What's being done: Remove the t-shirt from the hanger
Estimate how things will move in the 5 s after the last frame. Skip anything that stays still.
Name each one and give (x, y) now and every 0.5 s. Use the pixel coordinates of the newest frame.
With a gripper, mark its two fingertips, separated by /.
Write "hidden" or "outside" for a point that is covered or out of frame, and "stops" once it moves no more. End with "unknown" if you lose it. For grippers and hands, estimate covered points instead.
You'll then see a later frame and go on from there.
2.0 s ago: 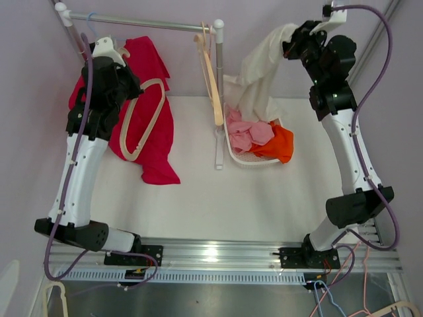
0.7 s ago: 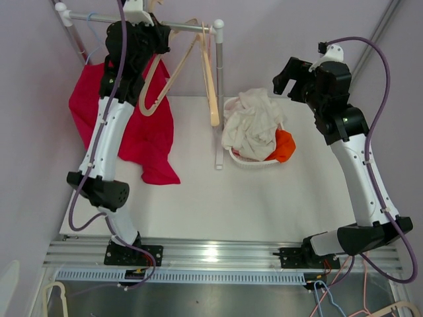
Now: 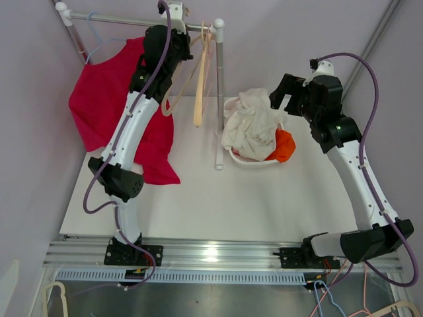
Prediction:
beige plastic hanger: (182, 71) (186, 72) (192, 73) (194, 74) (193, 75) (193, 75) (197, 74) (198, 74) (197, 73) stops
red t-shirt: (130, 107) (130, 107) (130, 107) (130, 107) (130, 107) (130, 107) (134, 106) (135, 100) (148, 105) (160, 108) (161, 109)
light blue wire hanger: (108, 55) (108, 55) (108, 55) (108, 55) (108, 55) (108, 55) (110, 53) (110, 45) (137, 54) (158, 59) (162, 61)
robot's left gripper: (189, 38)/(189, 38) (193, 47)/(199, 48) (137, 46)/(164, 49) (87, 55)/(113, 50) (85, 49)/(109, 42) (95, 46)/(110, 41) (107, 45)/(114, 42) (105, 32)/(114, 29) (132, 39)/(140, 35) (153, 51)/(161, 48) (145, 46)/(167, 42)
robot's right gripper: (272, 95)/(297, 100) (272, 96)/(296, 101) (269, 98)/(292, 103) (266, 99)/(289, 103) (264, 102)/(287, 105) (262, 101)/(284, 103) (260, 103)/(282, 105) (260, 107)/(282, 108) (261, 109)/(282, 110) (263, 109)/(285, 110) (261, 113)/(283, 114)

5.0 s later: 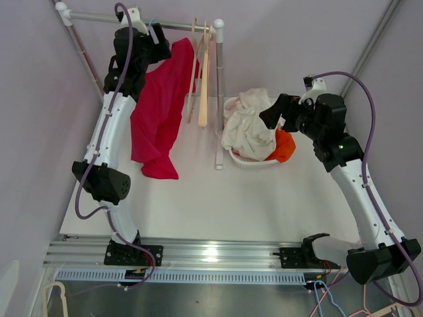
red t-shirt: (161, 109) (161, 109) (161, 108) (163, 106) (165, 104) (163, 114) (161, 131) (158, 148) (156, 164) (155, 180) (170, 191)
light blue wire hanger: (162, 61) (162, 61) (160, 60) (155, 57) (150, 54) (146, 67) (141, 88) (136, 109) (136, 119) (139, 126) (131, 186)
robot's left gripper: (145, 48)/(167, 43) (147, 36)/(159, 36) (153, 47)/(162, 46) (159, 50)/(159, 50) (147, 40)/(147, 40) (144, 34)/(144, 34) (127, 68)/(127, 68) (129, 88)/(129, 88) (135, 93)/(135, 93) (133, 95)/(133, 95) (126, 150)/(126, 150)
robot's right gripper: (262, 113)/(283, 114) (261, 114)/(282, 114) (260, 114)/(281, 115) (260, 114)/(281, 115) (259, 115)/(280, 116) (232, 136)/(248, 122) (171, 189)/(176, 161) (149, 195)/(149, 195) (165, 221)/(165, 221) (145, 248)/(145, 248) (177, 204)/(177, 204)

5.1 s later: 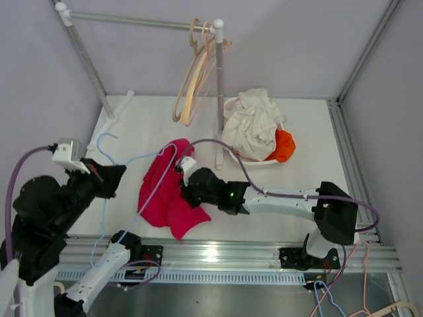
beige plastic hanger: (191, 74) (190, 73) (189, 74) (189, 73) (189, 73) (189, 74) (190, 74) (192, 74) (192, 74) (194, 74) (201, 74)
red t-shirt: (172, 192) (200, 179) (274, 105) (268, 76) (254, 90) (253, 112) (253, 135) (253, 139) stops
light blue wire hanger: (130, 194) (125, 201) (134, 194) (142, 168) (148, 145) (151, 122) (155, 99) (160, 84) (169, 68) (182, 72) (189, 74)
robot's left gripper: (126, 164)/(126, 164) (121, 179)/(121, 179) (136, 172)/(136, 172) (141, 145)/(141, 145) (143, 117)/(143, 117) (132, 88)/(132, 88) (149, 72)/(149, 72) (160, 62)/(160, 62) (176, 40)/(176, 40) (184, 56)/(196, 58) (126, 72)/(155, 70)
robot's right gripper: (182, 195)/(182, 195) (230, 169)/(230, 169) (277, 3)/(277, 3) outside (276, 38)/(276, 38) (247, 141)/(247, 141) (244, 136)/(260, 140) (255, 115)/(274, 120) (267, 107)/(289, 110) (271, 116)/(294, 119) (270, 125)/(292, 127)

